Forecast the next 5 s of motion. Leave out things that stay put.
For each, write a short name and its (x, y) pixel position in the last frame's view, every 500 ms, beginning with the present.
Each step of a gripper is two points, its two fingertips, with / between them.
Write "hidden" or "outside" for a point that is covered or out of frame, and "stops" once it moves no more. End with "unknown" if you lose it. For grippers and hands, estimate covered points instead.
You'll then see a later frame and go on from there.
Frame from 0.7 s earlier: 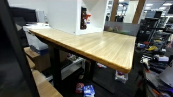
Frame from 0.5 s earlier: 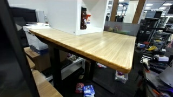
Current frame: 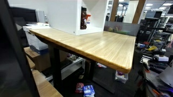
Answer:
gripper: outside outside outside outside outside outside outside (107, 3)/(100, 2) (105, 7)/(98, 7) (105, 12)/(98, 12) (107, 16)/(101, 16)

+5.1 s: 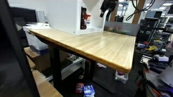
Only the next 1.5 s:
gripper: (107, 17)/(101, 17) (112, 18)/(107, 19) (114, 20)/(110, 20) (114, 19)/(111, 20)

